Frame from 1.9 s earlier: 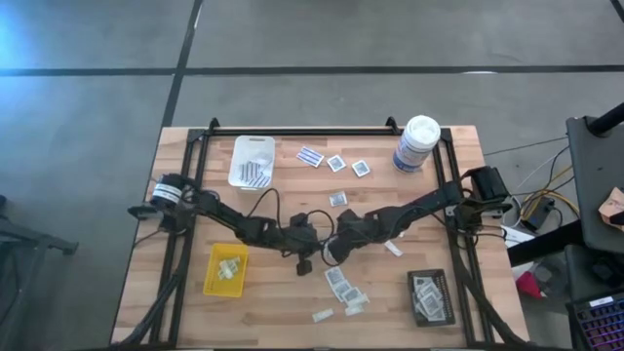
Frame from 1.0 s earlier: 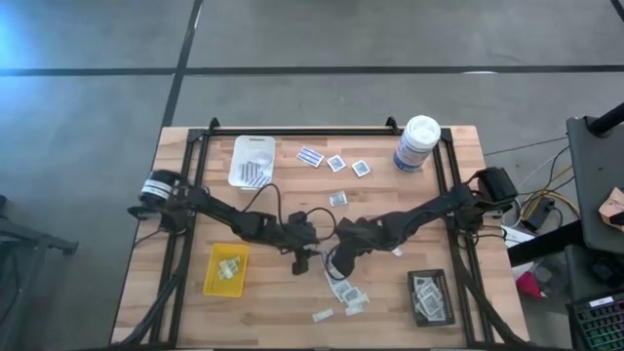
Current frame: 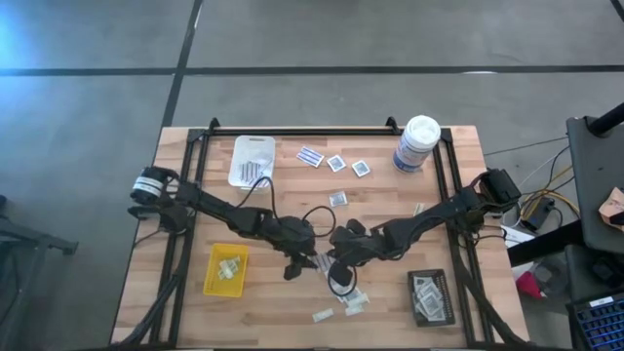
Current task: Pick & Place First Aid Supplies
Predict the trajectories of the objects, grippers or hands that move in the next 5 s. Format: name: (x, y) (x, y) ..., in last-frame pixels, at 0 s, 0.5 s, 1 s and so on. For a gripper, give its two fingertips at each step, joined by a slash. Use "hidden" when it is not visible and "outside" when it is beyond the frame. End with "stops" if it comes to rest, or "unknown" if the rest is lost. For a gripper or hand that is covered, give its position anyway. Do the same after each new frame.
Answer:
blue striped packet: (324, 262) (323, 261) (322, 261) (303, 229) (284, 197) (269, 177) (256, 165) (255, 171) (255, 172) hidden (256, 173)
robot's left gripper: (319, 258)/(318, 266) (318, 259)/(318, 259) (318, 259)/(318, 259) (305, 243)/(305, 243) (286, 206)/(286, 206) (262, 160)/(262, 160) (257, 162)/(257, 162) (256, 163)/(257, 164) (254, 153)/(258, 156) (282, 183)/(284, 188) (293, 231)/(292, 237)
robot's right gripper: (328, 254)/(328, 254) (327, 254)/(327, 254) (327, 256)/(328, 253) (334, 254)/(336, 247) (341, 249)/(343, 243) (342, 247)/(344, 242) (342, 247)/(344, 242) (342, 246)/(344, 243) (342, 246)/(344, 243) (342, 254)/(343, 250) (335, 271)/(336, 269)

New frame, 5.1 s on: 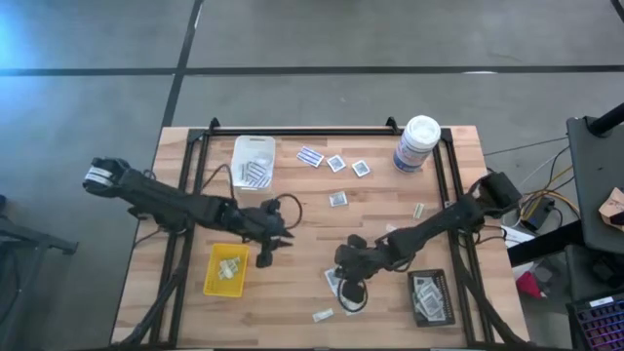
gray and white wipe packet: (334, 276) (332, 274) (325, 258) stops
robot's left gripper: (293, 236)/(292, 242) (295, 243)/(295, 249) (304, 246)/(304, 252) (313, 245)/(313, 251) (311, 245)/(312, 250) (308, 245)/(309, 250) (308, 245)/(309, 250) (310, 245)/(311, 250) (315, 260)/(315, 266) stops
robot's right gripper: (335, 275)/(335, 273) (335, 274)/(336, 274) (327, 255)/(327, 255) (320, 254)/(320, 253) (319, 254)/(319, 254) (321, 251)/(322, 251) (327, 245)/(330, 240) (323, 248)/(328, 242) stops

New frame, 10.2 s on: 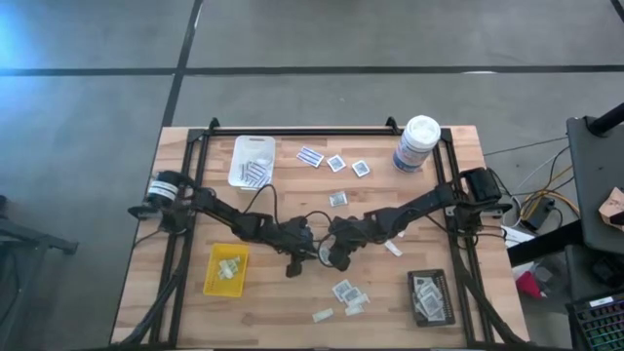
gray and white wipe packet: (327, 255) (327, 255) (331, 260) (361, 267) (403, 287) (431, 306) (430, 303) (428, 299) (426, 292) stops
robot's left gripper: (318, 251)/(317, 257) (318, 251)/(318, 256) (317, 251)/(316, 256) (315, 247)/(315, 253) (313, 247)/(313, 253) (313, 247)/(312, 253) (313, 247)/(312, 253) (313, 246)/(313, 251) (313, 241)/(313, 247) (305, 242)/(305, 247) (292, 226)/(293, 232)
robot's right gripper: (330, 251)/(330, 251) (330, 252)/(330, 252) (334, 256)/(334, 256) (360, 260)/(360, 260) (405, 276)/(405, 276) (436, 285)/(436, 285) (431, 291)/(433, 289) (425, 280)/(431, 276) (396, 261)/(400, 258) (366, 246)/(369, 243) (350, 219)/(353, 216)

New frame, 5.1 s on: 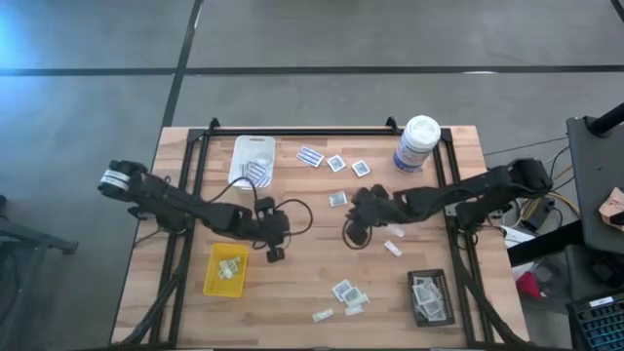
gray and white wipe packet: (338, 199) (338, 199) (338, 201) (328, 208) (319, 217) (314, 227) (314, 232) stops
robot's left gripper: (289, 226)/(291, 232) (288, 232)/(289, 237) (289, 230)/(291, 236) (290, 228)/(292, 233) (291, 224)/(293, 230) (290, 217)/(295, 225) (297, 221)/(301, 228) (302, 226)/(306, 232) (305, 226)/(310, 232) stops
robot's right gripper: (347, 216)/(349, 212) (336, 204)/(339, 200) (339, 202)/(341, 199) (333, 209)/(336, 206) (321, 227)/(323, 224) (320, 230)/(322, 227) (319, 237)/(320, 234) stops

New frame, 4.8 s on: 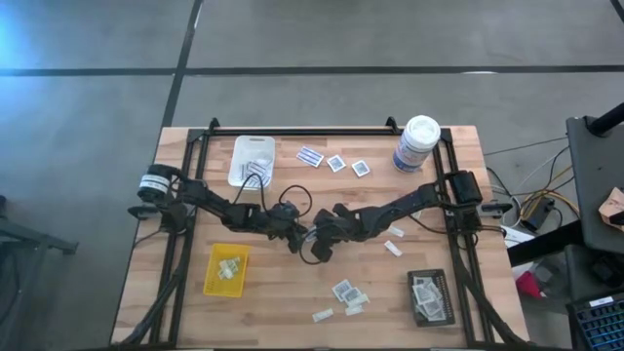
gray and white wipe packet: (312, 234) (313, 234) (312, 235) (314, 238) (313, 251) (317, 250) (321, 247) (326, 248) (349, 261) (382, 275) (403, 292)
robot's left gripper: (308, 230)/(308, 230) (308, 230)/(308, 230) (308, 231)/(308, 231) (311, 232)/(311, 232) (311, 248)/(311, 248) (312, 246)/(312, 246) (316, 242)/(316, 242) (316, 241)/(316, 243) (315, 239)/(315, 246) stops
robot's right gripper: (315, 235)/(317, 232) (319, 238)/(324, 230) (337, 239)/(340, 231) (340, 248)/(343, 242) (327, 252)/(330, 245) (324, 253)/(327, 246) (322, 251)/(322, 249) (323, 251)/(323, 251) (350, 266)/(350, 266) (381, 277)/(381, 277) (411, 303)/(411, 303)

